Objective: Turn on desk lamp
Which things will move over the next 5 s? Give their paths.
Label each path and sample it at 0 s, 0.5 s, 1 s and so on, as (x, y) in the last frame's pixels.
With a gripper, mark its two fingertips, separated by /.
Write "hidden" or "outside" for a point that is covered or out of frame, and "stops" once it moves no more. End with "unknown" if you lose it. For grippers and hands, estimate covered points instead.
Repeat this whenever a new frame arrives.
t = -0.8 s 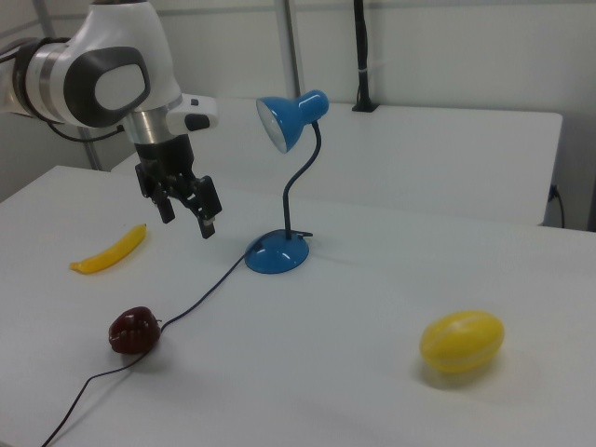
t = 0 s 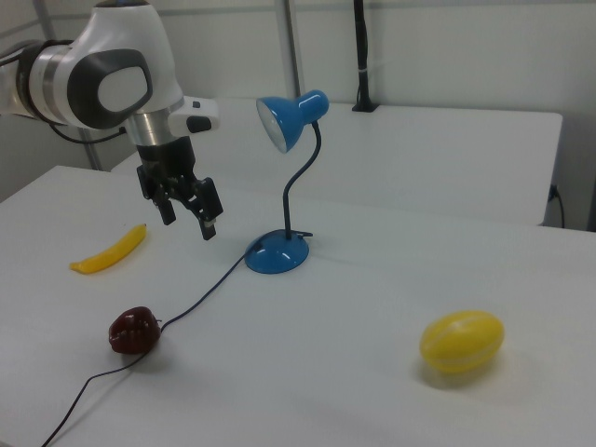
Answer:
black robot gripper: (170, 223)/(210, 237) (193, 230)/(209, 235) (215, 235)/(221, 235) (237, 236)/(241, 236) (258, 238)/(262, 237) (259, 242)/(264, 240) (259, 245)/(263, 243) (258, 246)/(263, 244) (258, 245)/(263, 243) (257, 242)/(261, 240) (238, 231)/(243, 228)

